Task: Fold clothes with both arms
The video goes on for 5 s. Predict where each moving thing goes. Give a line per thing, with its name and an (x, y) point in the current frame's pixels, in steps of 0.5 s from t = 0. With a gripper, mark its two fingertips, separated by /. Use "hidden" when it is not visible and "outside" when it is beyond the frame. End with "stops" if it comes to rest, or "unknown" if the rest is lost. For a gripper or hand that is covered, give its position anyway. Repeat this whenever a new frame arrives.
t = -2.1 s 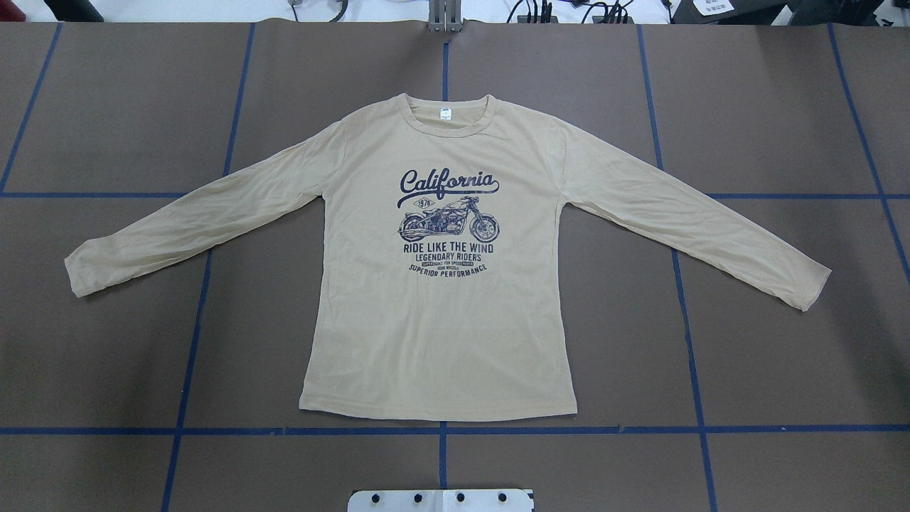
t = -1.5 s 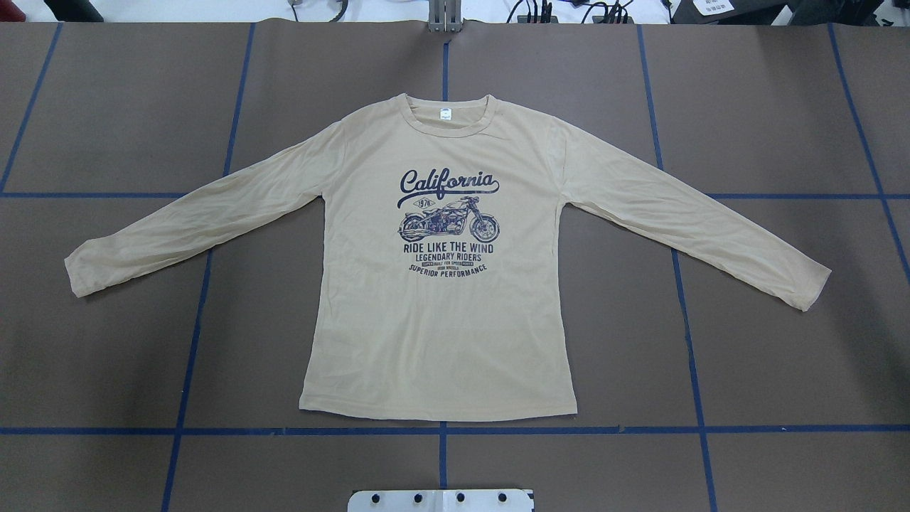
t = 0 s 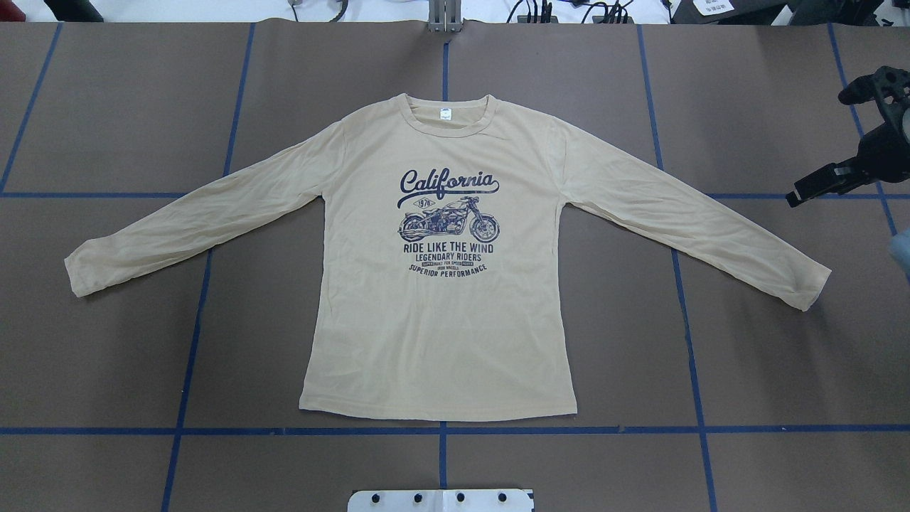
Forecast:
robot's right gripper: (792, 201)/(838, 189) (814, 238)/(860, 228) (791, 255)/(837, 247) (784, 267)/(827, 259) (797, 278)/(841, 272) (798, 281)/(843, 274) (797, 285)/(834, 280) (801, 288)/(822, 284) (804, 282)/(805, 282) (782, 261)/(783, 260) (676, 180)/(678, 180)

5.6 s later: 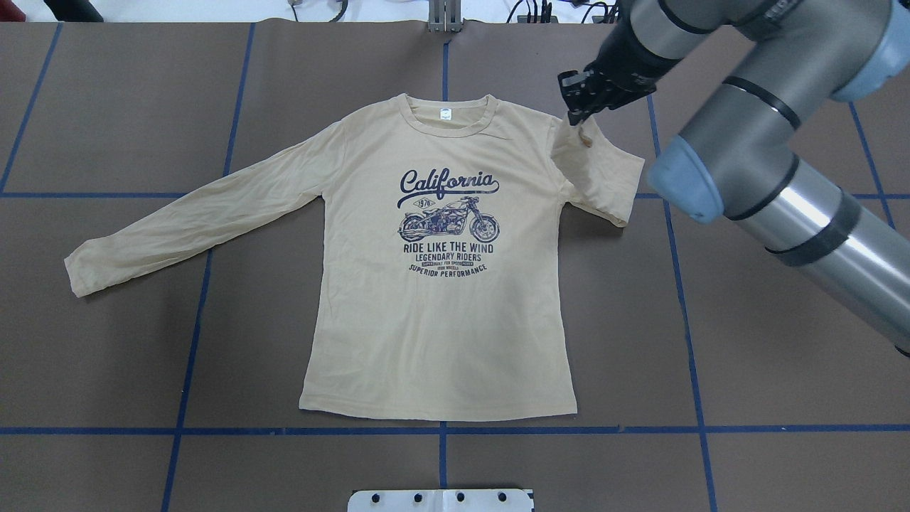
robot's left gripper: outside outside outside outside outside outside (1, 129)/(49, 142) (32, 195)/(85, 202) (22, 242)/(76, 244) (35, 261)/(89, 261) (55, 257)/(104, 257)
robot's right gripper: (553, 116)/(554, 116) (444, 102)/(445, 102) (431, 133)/(433, 133) (418, 141)/(420, 140) (382, 125)/(421, 128) (382, 110)/(438, 119) (452, 111)/(508, 117) (531, 127)/(588, 127) (571, 143)/(628, 141) (577, 144)/(635, 142) (579, 144)/(637, 141)

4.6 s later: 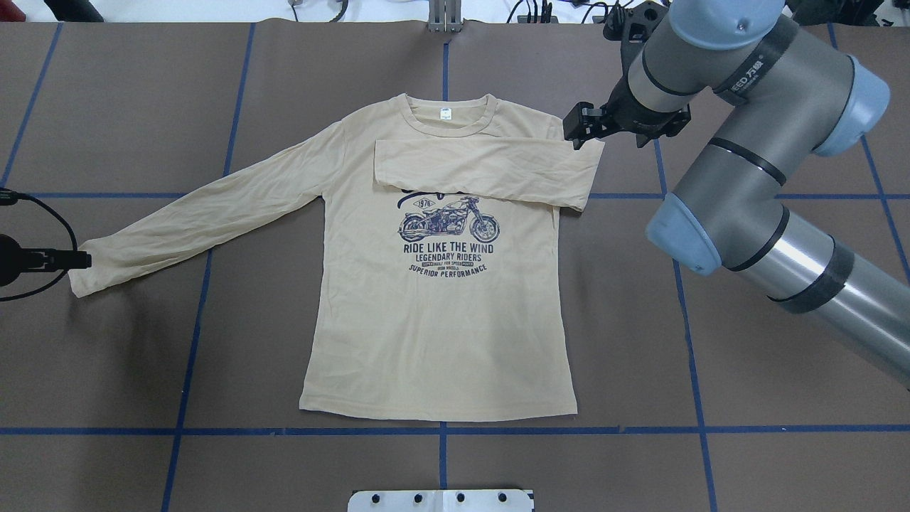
cream long-sleeve shirt: (417, 250) (417, 250) (417, 250) (417, 250) (417, 250) (417, 250) (419, 250) (424, 250) (431, 249) (434, 249) (438, 250)
robot's left gripper: (40, 261)/(93, 260) (56, 257)/(104, 257) (52, 262)/(97, 263) (51, 266)/(94, 267) (62, 269)/(95, 270) (79, 270)/(84, 270) (90, 272)/(91, 272) (142, 247)/(143, 247) (215, 167)/(216, 167) (282, 100)/(283, 100) (346, 70)/(348, 69)
robot's right gripper: (577, 145)/(635, 142) (579, 143)/(637, 141) (579, 142)/(637, 139) (579, 142)/(637, 139) (579, 141)/(638, 139) (581, 140)/(639, 138) (585, 136)/(643, 134) (610, 137)/(670, 133) (663, 152)/(724, 145) (676, 156)/(737, 148) (679, 158)/(740, 151)

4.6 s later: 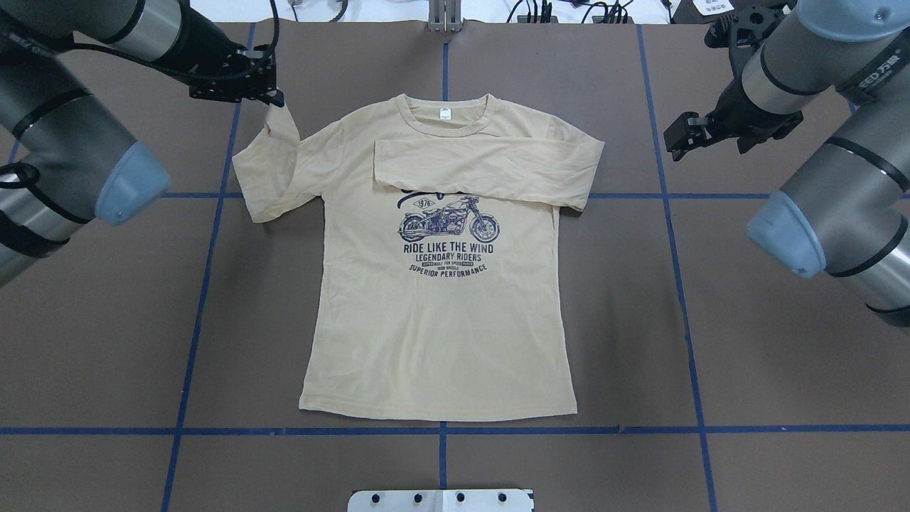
robot's left gripper: (292, 93)/(293, 92) (358, 71)/(360, 71) (415, 97)/(416, 97) (423, 104)/(424, 103) (456, 138)/(457, 138) (484, 170)/(485, 170) (495, 184)/(531, 180) (483, 178)/(531, 171) (417, 200)/(467, 194) (347, 217)/(400, 211) (318, 223)/(371, 218)
robot's right gripper: (677, 156)/(737, 149) (679, 158)/(740, 151) (681, 159)/(742, 152) (682, 160)/(742, 153) (682, 161)/(742, 154) (682, 163)/(743, 156) (681, 161)/(741, 154) (673, 162)/(732, 157) (638, 184)/(699, 185) (585, 258)/(640, 266) (558, 350)/(610, 356)

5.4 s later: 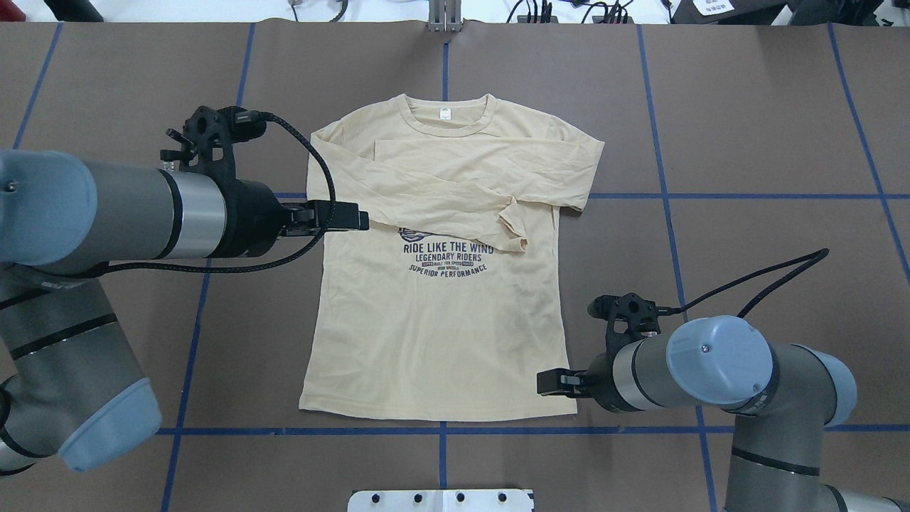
robot's left gripper: (313, 225)/(367, 220) (313, 225)/(367, 220) (314, 226)/(367, 220) (314, 226)/(367, 221) (309, 228)/(362, 223) (279, 278)/(331, 271) (275, 360)/(327, 354) (270, 383)/(324, 378) (283, 387)/(334, 383) (289, 390)/(337, 386) (293, 391)/(338, 387)
robot's right gripper: (543, 394)/(596, 398) (539, 401)/(588, 404) (542, 402)/(583, 405) (554, 404)/(562, 404) (556, 404)/(556, 404) (548, 400)/(549, 401) (545, 394)/(546, 395) (546, 387)/(547, 387) (548, 384)/(548, 384) stops

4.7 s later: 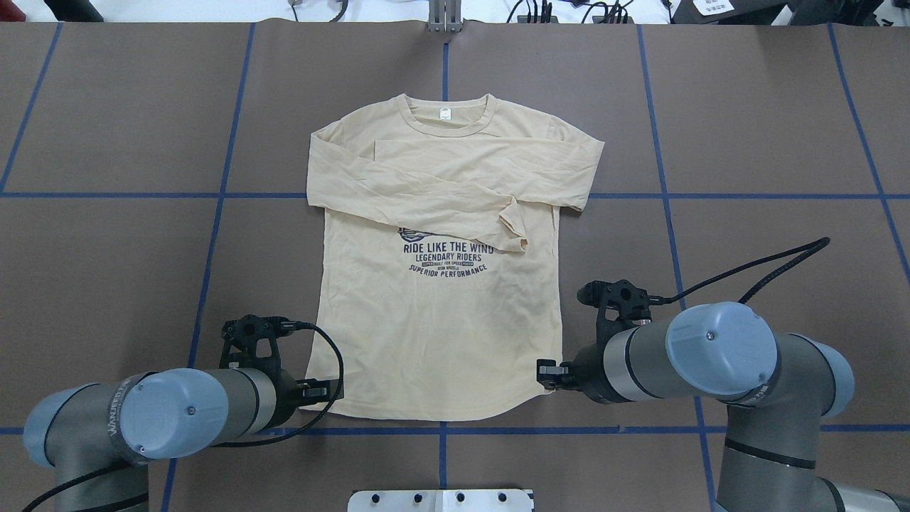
robot's left gripper: (290, 391)/(337, 387) (294, 391)/(339, 387) (292, 391)/(336, 388) (293, 391)/(333, 388) (300, 391)/(334, 388) (300, 391)/(332, 389) (297, 392)/(329, 390) (303, 392)/(326, 391) (315, 401)/(320, 401) (315, 403)/(317, 403) (303, 404)/(304, 404)
robot's right gripper: (548, 381)/(549, 381) (550, 378)/(551, 378) (549, 377)/(550, 377) (550, 376)/(551, 376) (552, 373)/(553, 374) (552, 373)/(553, 373) (553, 370)/(554, 370) (555, 368)/(555, 368) (556, 367)/(557, 367) (560, 365)/(561, 365) (567, 371)/(568, 371)

